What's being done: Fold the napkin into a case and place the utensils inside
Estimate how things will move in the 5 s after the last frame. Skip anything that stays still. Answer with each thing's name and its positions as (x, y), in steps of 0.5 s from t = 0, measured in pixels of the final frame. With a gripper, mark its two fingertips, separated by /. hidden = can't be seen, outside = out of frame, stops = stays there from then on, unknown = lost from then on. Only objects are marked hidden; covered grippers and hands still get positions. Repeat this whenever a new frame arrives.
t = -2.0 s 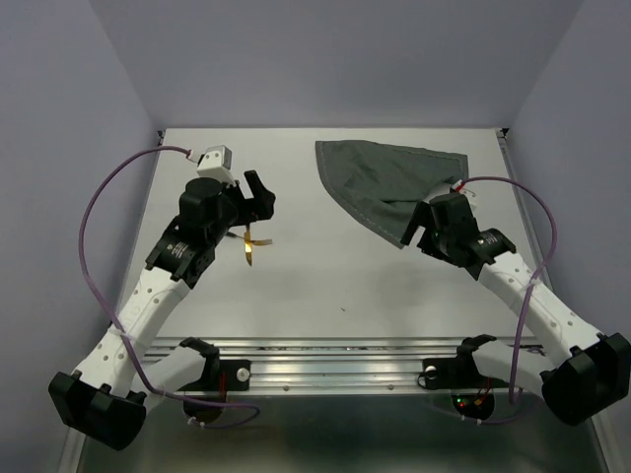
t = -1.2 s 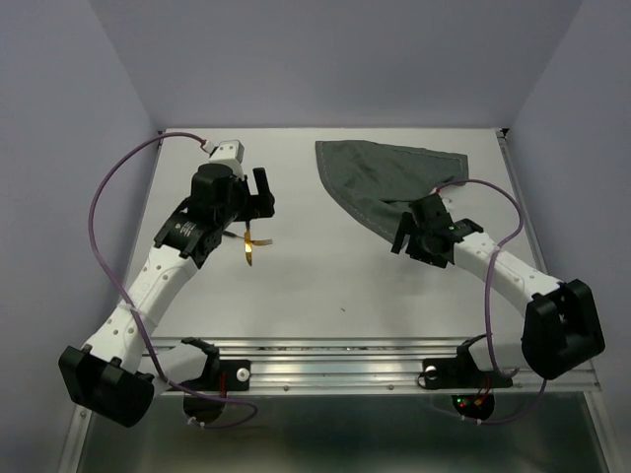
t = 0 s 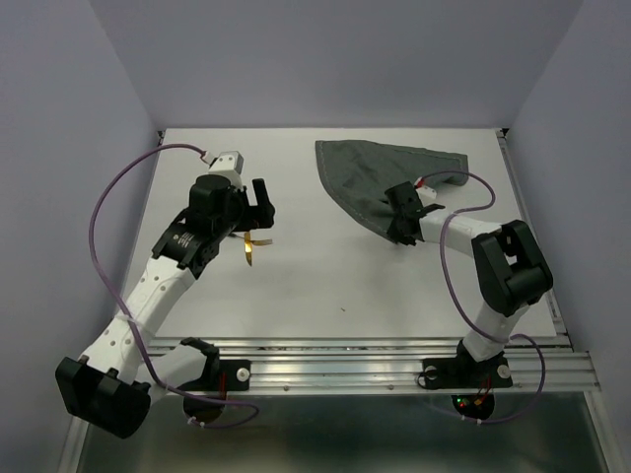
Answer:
dark green napkin: (386, 183) (388, 195) (390, 208) (391, 209) (391, 210) (392, 209) (391, 213) (381, 224) (373, 230) (371, 231) (368, 232)
robot's left gripper: (241, 210)/(273, 209) (266, 216)/(295, 212) (290, 214)/(316, 209) (301, 191)/(327, 188) (304, 194)/(326, 193) (314, 193)/(322, 192) (314, 205)/(314, 205) (303, 225)/(303, 225) (299, 238)/(299, 238) (292, 230)/(292, 230) (288, 230)/(288, 230)
robot's right gripper: (398, 237)/(398, 237) (410, 259)/(410, 259) (419, 275)/(419, 275) (421, 279)/(421, 279) (418, 280)/(418, 280) (420, 277)/(420, 277) (428, 280)/(428, 280) (425, 279)/(434, 285) (417, 277)/(441, 292) (416, 288)/(438, 300) (416, 291)/(427, 297)

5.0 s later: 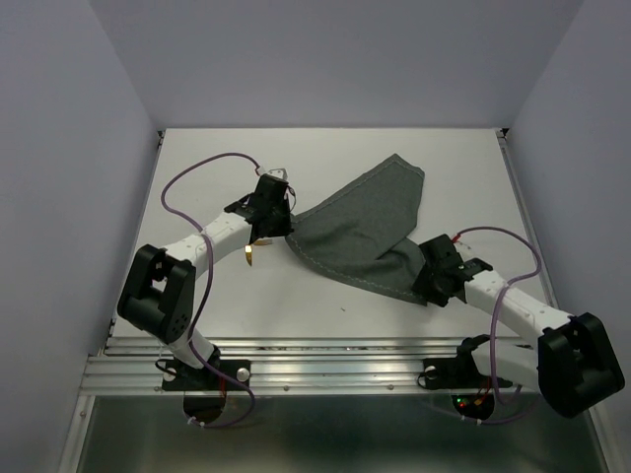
dark green napkin: (368, 232) (369, 215) (370, 198) (369, 186) (396, 187) (391, 195) (371, 215) (372, 215) (385, 195) (385, 209) (374, 248)
robot's left gripper: (288, 230)/(288, 230) (290, 229)/(290, 229) (294, 137)/(294, 137) (271, 106)/(271, 106) (268, 99)/(268, 99) (238, 99)/(238, 99) (281, 121)/(281, 121) (283, 139)/(283, 139) (279, 136)/(279, 136) (240, 124)/(240, 124) (265, 144)/(265, 144)
robot's right gripper: (416, 291)/(427, 297) (423, 286)/(423, 286) (469, 181)/(469, 181) (506, 155)/(506, 155) (555, 129)/(555, 129) (573, 154)/(573, 154) (516, 169)/(516, 169) (481, 159)/(481, 159) (492, 155)/(492, 155) (571, 151)/(571, 151) (515, 178)/(515, 178)

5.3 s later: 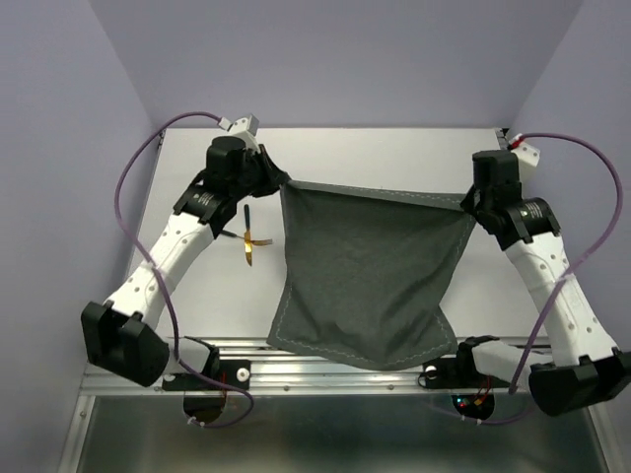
dark green napkin: (367, 272) (377, 252) (377, 227) (377, 224) (378, 236) (380, 242) (380, 243) (378, 236) (377, 228) (377, 233) (379, 239)
robot's left gripper: (284, 175)/(284, 175) (302, 165)/(302, 165) (302, 142)/(302, 142) (297, 155)/(297, 155) (299, 189)/(299, 189) (300, 226)/(300, 226) (300, 238)/(300, 238) (307, 196)/(307, 196) (306, 156)/(306, 156) (303, 181)/(303, 181) (301, 215)/(301, 215)
robot's right gripper: (481, 197)/(481, 197) (465, 181)/(465, 181) (458, 153)/(458, 153) (452, 172)/(452, 172) (467, 210)/(467, 210) (467, 245)/(467, 245) (466, 251)/(466, 251) (470, 203)/(470, 203) (460, 172)/(460, 172) (459, 198)/(459, 198) (462, 231)/(462, 231)

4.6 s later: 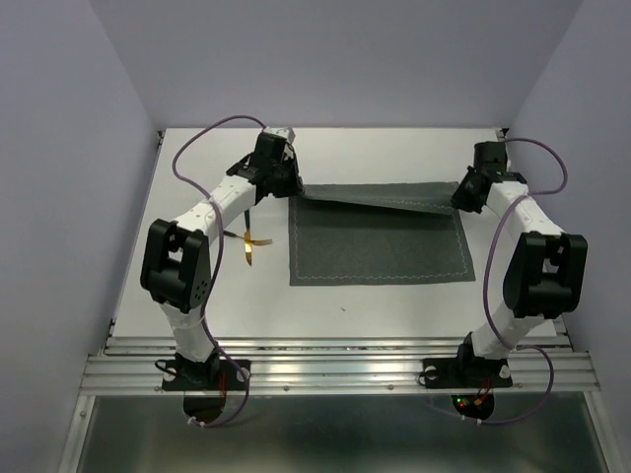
dark green napkin: (378, 235) (379, 240) (380, 243) (380, 244) (380, 245) (381, 245) (381, 245) (381, 245) (380, 245) (369, 244) (362, 244)
robot's left gripper: (302, 191)/(302, 191) (302, 220)/(302, 220) (304, 235)/(304, 235) (304, 243)/(304, 243) (305, 243)/(305, 243) (306, 256)/(307, 255) (298, 259)/(314, 258) (309, 247)/(315, 247) (306, 253)/(310, 253) (286, 249)/(291, 248) (302, 207)/(310, 205)
robot's right gripper: (459, 205)/(459, 205) (463, 236)/(463, 236) (466, 247)/(466, 247) (467, 251)/(467, 251) (469, 251)/(469, 251) (470, 253)/(470, 253) (466, 247)/(485, 260) (458, 251)/(465, 256) (447, 260)/(454, 264) (431, 259)/(443, 265) (445, 229)/(455, 234)

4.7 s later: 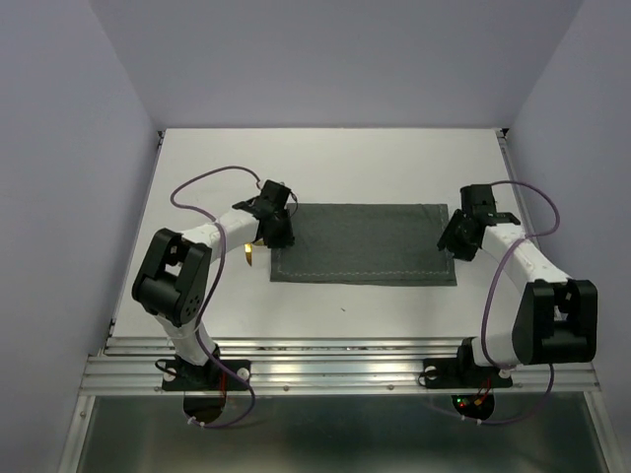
robot's left gripper: (286, 245)/(292, 243) (302, 204)/(310, 202) (291, 207)/(297, 206) (285, 204)/(291, 203) (281, 222)/(286, 221) (277, 206)/(284, 205) (277, 226)/(285, 225) (283, 229)/(291, 228) stops
robot's right gripper: (443, 248)/(455, 255) (436, 216)/(444, 220) (430, 214)/(432, 215) (439, 203)/(443, 205) (440, 221)/(445, 224) (452, 258)/(460, 263) (451, 268)/(458, 273) (449, 274)/(455, 277) (452, 272)/(452, 272) (455, 262)/(455, 262) (458, 267)/(458, 267)

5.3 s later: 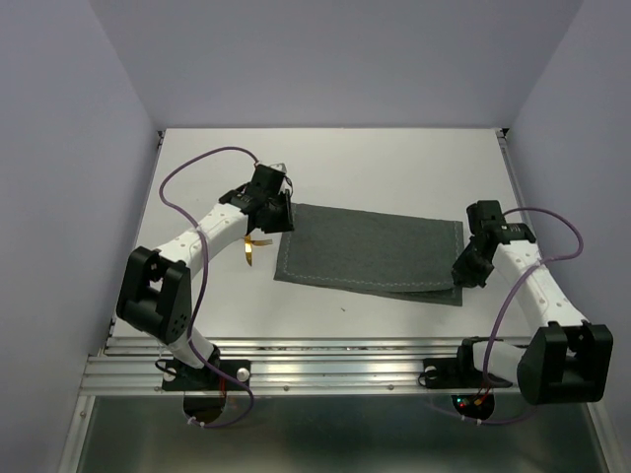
dark green napkin: (371, 253) (371, 253) (370, 251) (359, 236) (349, 221) (349, 221) (349, 221) (349, 221) (350, 221) stops
robot's left gripper: (286, 229)/(294, 228) (292, 235)/(299, 234) (295, 244)/(302, 243) (275, 227)/(281, 225) (278, 224)/(284, 222) (281, 231)/(288, 229) stops
robot's right gripper: (458, 283)/(460, 284) (452, 281)/(461, 287) (445, 276)/(452, 280) (428, 241)/(436, 244) (432, 219)/(442, 224) (434, 235)/(441, 238) (435, 240)/(436, 240) stops

